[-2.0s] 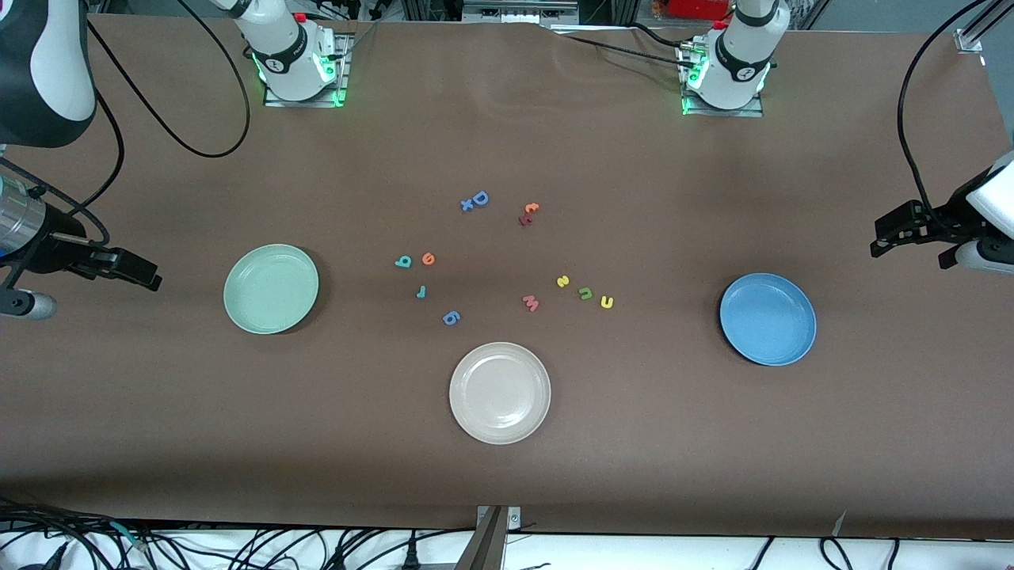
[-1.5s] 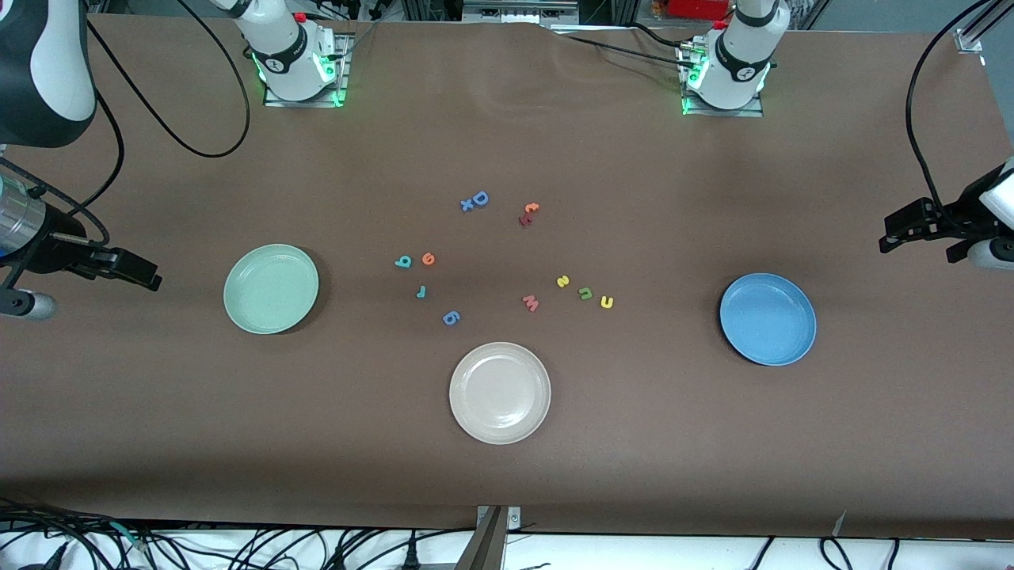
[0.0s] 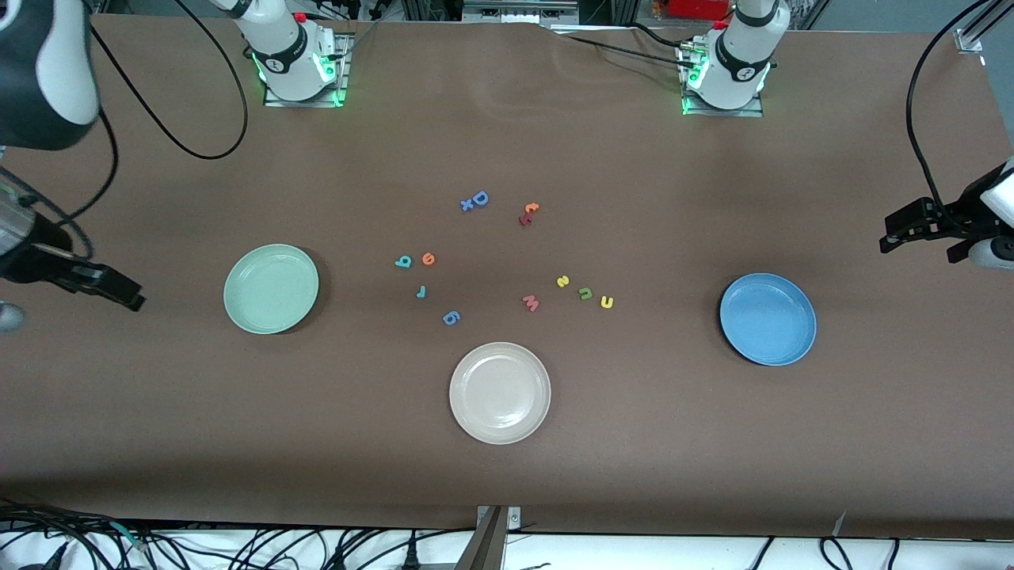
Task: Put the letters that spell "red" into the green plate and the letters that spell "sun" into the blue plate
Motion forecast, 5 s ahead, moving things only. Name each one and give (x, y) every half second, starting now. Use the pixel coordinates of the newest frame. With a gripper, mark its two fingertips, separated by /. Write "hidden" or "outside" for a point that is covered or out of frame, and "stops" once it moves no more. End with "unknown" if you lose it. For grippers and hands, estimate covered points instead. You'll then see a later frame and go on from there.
robot's right gripper: (85, 289)/(141, 306) (168, 301)/(223, 312) (159, 280)/(214, 292) (159, 277)/(215, 288) (165, 273)/(220, 283) (192, 271)/(243, 282) (258, 264)/(309, 277) (335, 262)/(382, 275) (355, 261)/(400, 274) (362, 259)/(402, 271) (377, 260)/(415, 271)

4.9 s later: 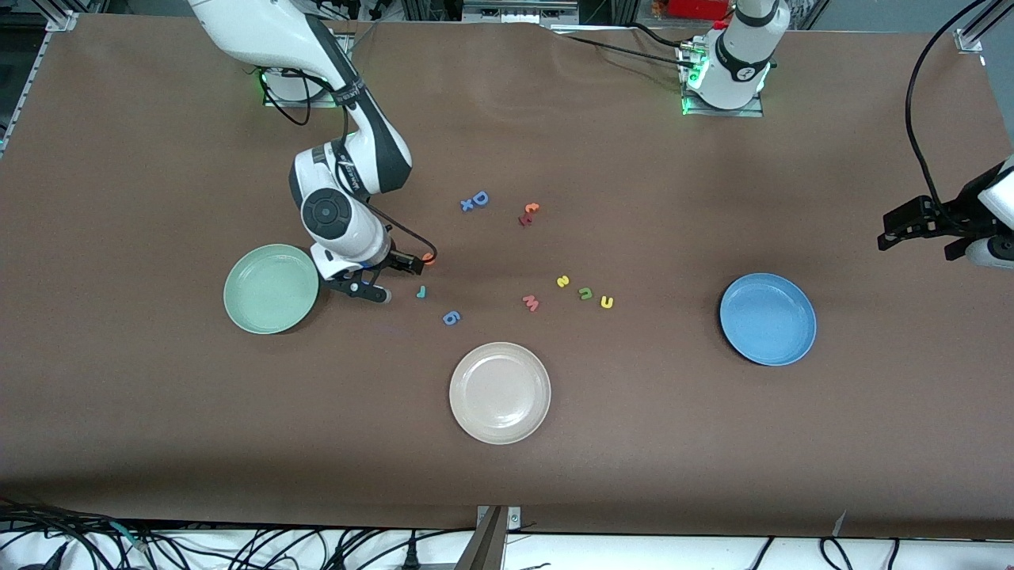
robot's left gripper: (881, 244)/(943, 253) (840, 248)/(899, 261) (740, 280)/(789, 297) (681, 302)/(725, 319) (644, 310)/(687, 323) (643, 321)/(689, 331) (619, 322)/(664, 331) (614, 326)/(658, 335) (615, 324)/(658, 332) (620, 321)/(663, 329) (632, 307)/(676, 315)
robot's right gripper: (374, 259)/(412, 270) (385, 260)/(421, 271) (391, 261)/(419, 269) (395, 261)/(414, 267) (398, 262)/(412, 266) (392, 265)/(406, 270) (304, 267)/(320, 270) (239, 282)/(255, 283) (248, 289)/(263, 290) (241, 289)/(272, 291) (249, 277)/(291, 282)

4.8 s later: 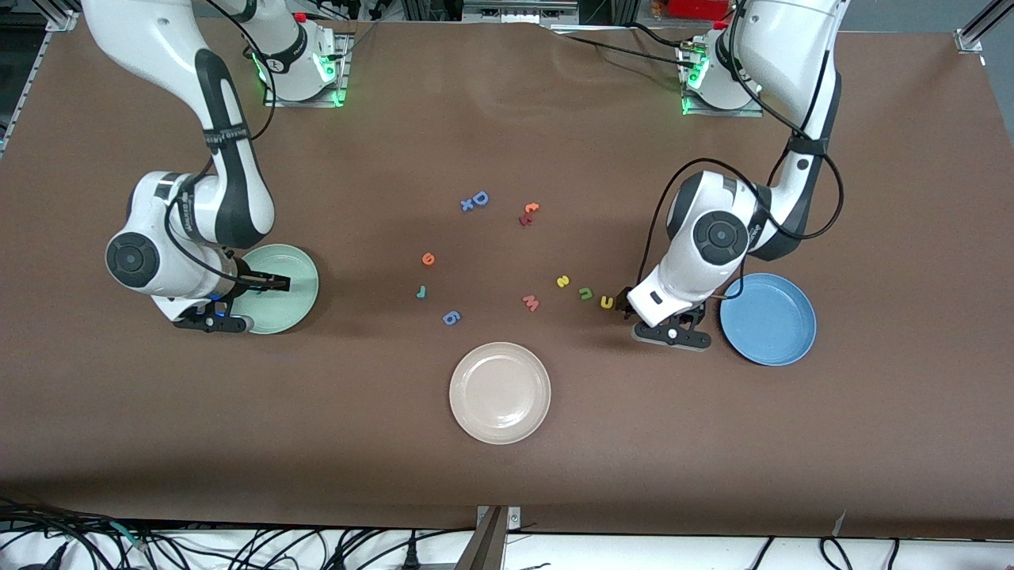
robot's left gripper: (627, 314)/(671, 322) (620, 295)/(663, 304) (608, 287)/(650, 297) (599, 286)/(639, 296) (595, 288)/(635, 297) (595, 291)/(634, 300) (596, 292)/(632, 301) (595, 294)/(625, 302) (593, 295)/(620, 301) (596, 297)/(611, 300) (597, 297)/(608, 300)
robot's right gripper: (242, 282)/(284, 286) (287, 267)/(329, 277) (367, 261)/(406, 276) (414, 266)/(449, 283) (415, 264)/(449, 281) (413, 263)/(446, 279) (420, 256)/(448, 271) (423, 257)/(443, 267) (425, 258)/(437, 264) (426, 258)/(437, 263) (390, 260)/(402, 266)

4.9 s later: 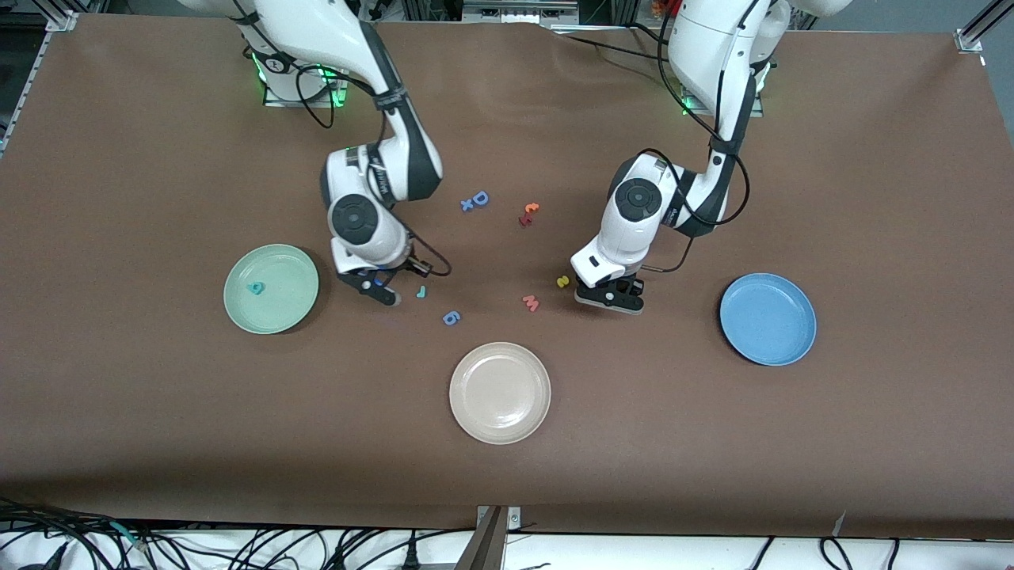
robot's left gripper: (597, 297)/(608, 300) (603, 301)/(614, 303) (628, 315)/(640, 318) (680, 313)/(692, 315) (715, 301)/(727, 303) (761, 305)/(773, 308) (755, 305)/(767, 307) (754, 307)/(767, 309) (748, 307)/(788, 314) (713, 307)/(754, 318) (640, 298)/(679, 313)
robot's right gripper: (403, 261)/(414, 267) (311, 269)/(324, 273) (271, 281)/(283, 283) (275, 285)/(300, 288) (315, 286)/(352, 294) (380, 288)/(415, 300) (402, 287)/(434, 300) (403, 292)/(432, 304) (413, 294)/(430, 302) stops

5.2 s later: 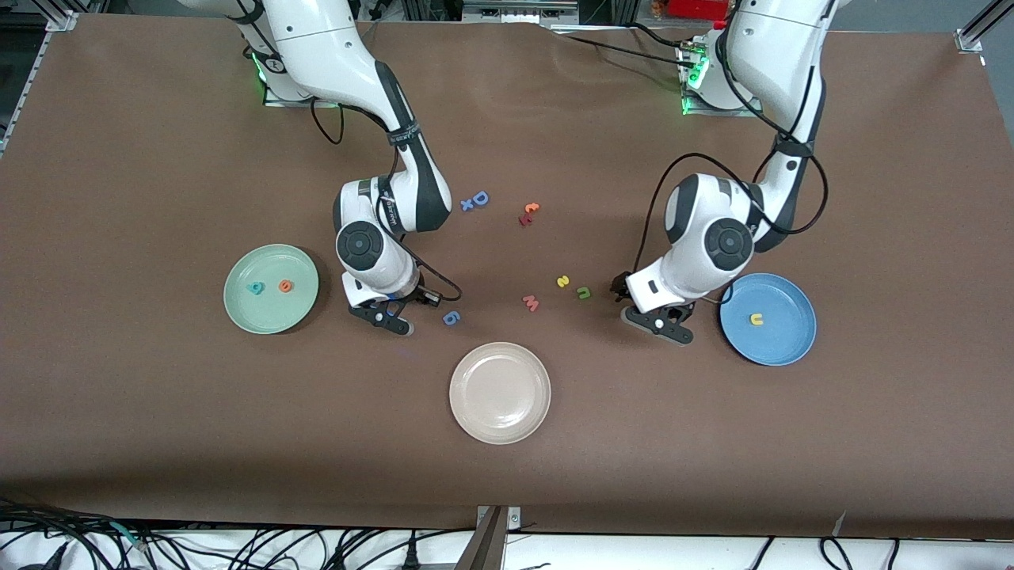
robot's left gripper: (620, 297)/(659, 314) (593, 301)/(632, 317) (569, 298)/(607, 313) (568, 299)/(606, 313) (570, 296)/(607, 311) (570, 292)/(607, 306) (570, 287)/(607, 301) (570, 283)/(607, 298) (577, 288)/(600, 297) stops
robot's right gripper: (420, 297)/(424, 299) (416, 290)/(420, 292) (409, 287)/(413, 289) (335, 285)/(339, 286) (287, 278)/(292, 279) (279, 276)/(299, 279) (248, 291)/(291, 298) (196, 283)/(246, 291) (181, 278)/(232, 287) (165, 281)/(215, 291) (152, 278)/(205, 285)

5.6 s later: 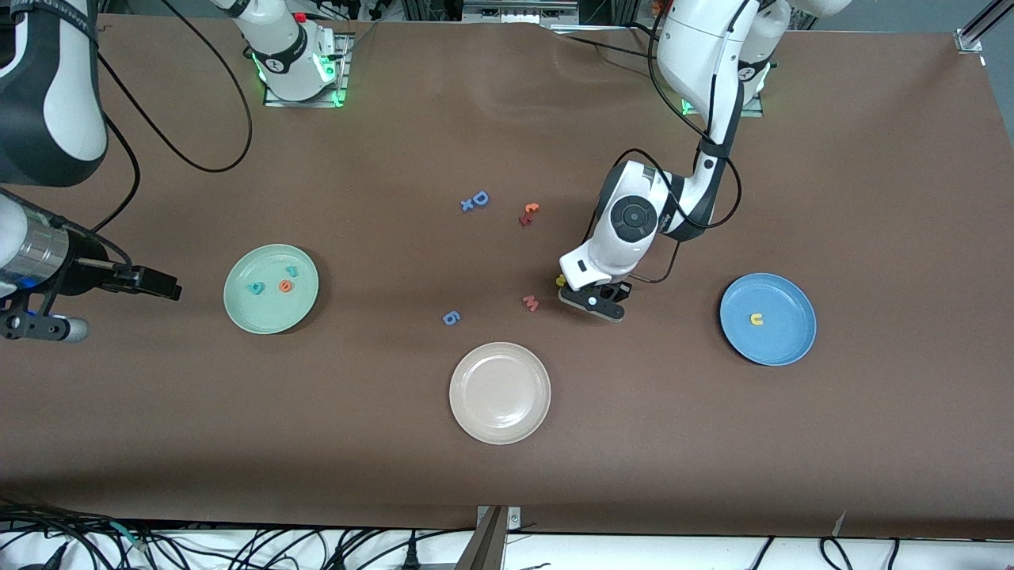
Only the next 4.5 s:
robot's left gripper: (579, 289)/(598, 296) (580, 290)/(597, 297) (582, 292)/(595, 297) (590, 298)/(603, 303) (643, 311)/(658, 316) (710, 314)/(725, 320) (738, 316)/(753, 322) (742, 315)/(767, 325) (718, 312)/(760, 327) (638, 297)/(681, 305)

